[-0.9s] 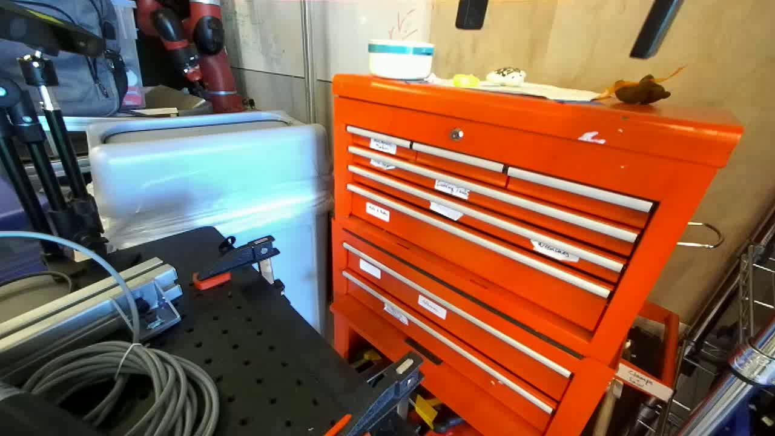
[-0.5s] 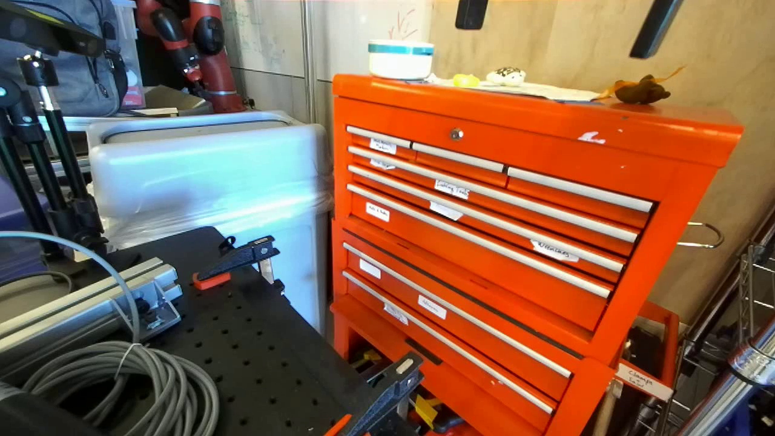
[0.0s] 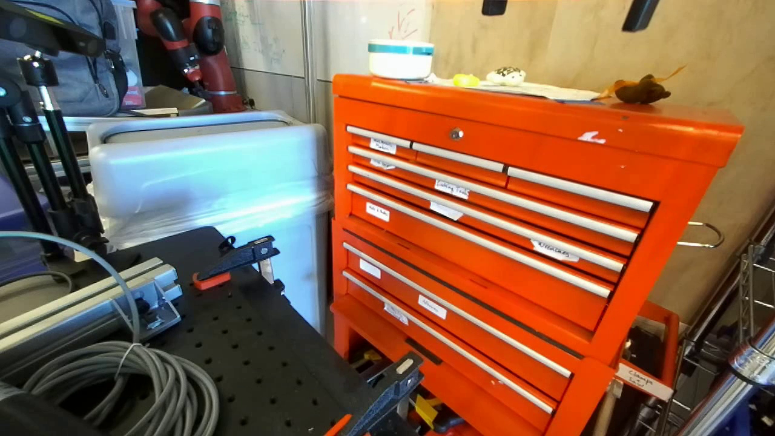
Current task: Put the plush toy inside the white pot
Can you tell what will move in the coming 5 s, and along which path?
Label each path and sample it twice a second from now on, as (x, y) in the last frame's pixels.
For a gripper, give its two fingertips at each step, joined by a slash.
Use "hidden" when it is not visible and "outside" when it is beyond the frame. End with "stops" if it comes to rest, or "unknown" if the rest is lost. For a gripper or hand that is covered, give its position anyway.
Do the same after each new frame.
brown plush toy: (639, 91) (639, 91) (639, 91) (639, 91) (639, 91) (633, 90) (635, 60) (578, 2) hidden (408, 6) (395, 28)
black robot gripper: (493, 15)/(632, 30) (557, 2)/(667, 2) (602, 28)/(693, 32) (620, 53)/(694, 60) (620, 72)/(676, 82) (620, 89)/(648, 95) (629, 58)/(645, 64) outside outside outside (395, 27)/(402, 30)

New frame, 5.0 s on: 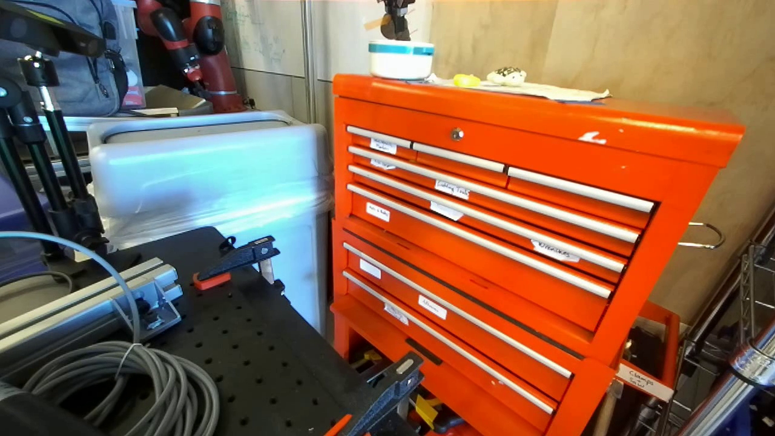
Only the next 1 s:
black robot gripper: (395, 27)/(402, 30) (396, 40)/(404, 43) (395, 51)/(405, 53)

